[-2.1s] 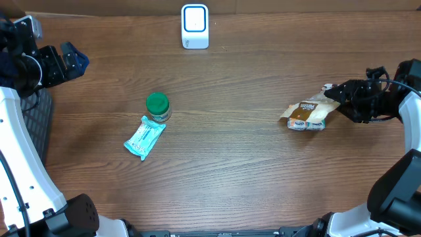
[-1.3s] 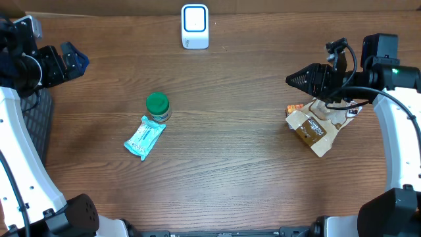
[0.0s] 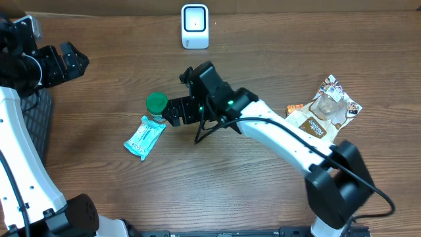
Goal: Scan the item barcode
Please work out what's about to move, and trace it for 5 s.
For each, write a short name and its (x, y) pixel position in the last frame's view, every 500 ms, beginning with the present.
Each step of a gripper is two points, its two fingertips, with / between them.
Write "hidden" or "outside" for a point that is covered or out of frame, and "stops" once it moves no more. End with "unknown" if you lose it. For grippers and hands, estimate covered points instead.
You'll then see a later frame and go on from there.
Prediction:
teal wipes packet: (145, 138) (145, 138) (145, 138) (144, 138) (147, 144) (178, 152) (216, 122) (215, 124) (214, 124) hidden hidden
robot's right gripper: (165, 116)/(191, 109) (157, 125)/(179, 121) (148, 124)/(167, 123) (147, 129)/(164, 127) (159, 130)/(159, 130) (194, 140)/(194, 140) (230, 111)/(230, 111) (218, 126)/(238, 125) (202, 128)/(223, 124) (204, 129)/(222, 122) (215, 137)/(223, 132)

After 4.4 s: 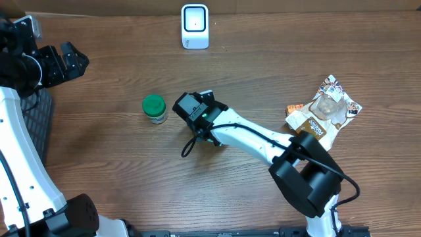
teal wipes packet: hidden hidden hidden (195, 118) (203, 124) (201, 129) (199, 135) (203, 133) (205, 132) (208, 130) (228, 124)
robot's right gripper: (205, 129)/(223, 123) (210, 136)/(222, 129) (222, 135)/(222, 135) (210, 133)/(210, 132) (213, 138)/(213, 138) (205, 152)/(206, 152) (208, 148)/(217, 146) (227, 129)/(242, 128) (196, 121)/(196, 121) (196, 128)/(196, 128) (226, 98)/(230, 98)

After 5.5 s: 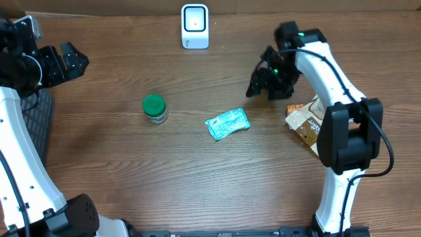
teal wipes packet: (228, 124) (228, 124) (228, 124) (226, 123) (223, 105) (224, 94) (225, 91) (224, 59) (215, 31) (206, 63) (206, 66)
robot's right gripper: (249, 97)/(267, 99) (243, 111)/(260, 113) (235, 114)/(250, 116) (235, 121)/(237, 121) (232, 105)/(234, 105) (236, 94)/(238, 94) (236, 94)/(239, 94) (234, 81)/(237, 80) (218, 1)/outside (214, 16)/(219, 13) (218, 37)/(229, 35)

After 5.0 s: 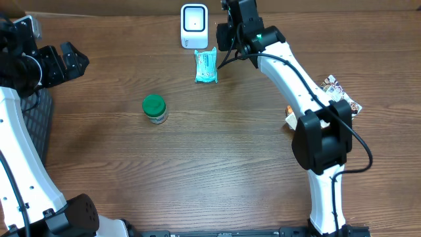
teal wipes packet: (206, 66) (206, 66) (205, 67) (210, 84) (215, 98) (216, 104) (215, 105) (213, 104) (211, 105) (195, 115) (199, 119)
robot's right gripper: (218, 37)/(229, 35) (210, 61)/(221, 60) (212, 73)/(217, 72) (219, 88)/(219, 88) (219, 111)/(230, 107) (202, 110)/(217, 100) (208, 108)/(222, 100) (213, 112)/(217, 109) (210, 112)/(210, 112) (198, 116)/(198, 116) (204, 124)/(204, 124)

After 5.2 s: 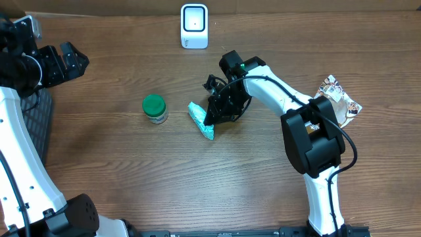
teal wipes packet: (201, 120) (210, 118) (211, 118) (211, 118) (204, 120) (202, 119) (202, 119) (202, 119) (202, 120) (201, 123) (204, 98)
robot's right gripper: (208, 123)/(210, 122) (225, 106)/(240, 102) (230, 109)/(230, 109) (235, 122)/(235, 122) (207, 135)/(207, 135) (209, 97)/(233, 91) (213, 98)/(231, 94) (212, 108)/(227, 105) (202, 118)/(208, 117) (208, 120)/(209, 120) (212, 87)/(212, 87)

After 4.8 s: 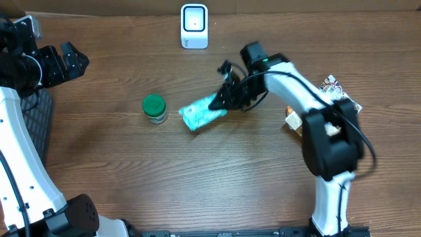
teal wipes packet: (203, 111) (207, 78) (184, 22) (192, 22) (199, 22) (200, 14) (201, 13) (203, 8) (253, 32) (321, 75) (325, 84)
robot's right gripper: (212, 105)/(212, 105) (219, 77)/(219, 77) (199, 27)/(199, 27) (208, 6)/(208, 6) (201, 20)/(201, 20) (205, 10)/(205, 10) (205, 10)/(205, 10) (217, 12)/(217, 12) (268, 39)/(268, 39) (336, 87)/(336, 88) (330, 100)/(344, 116)

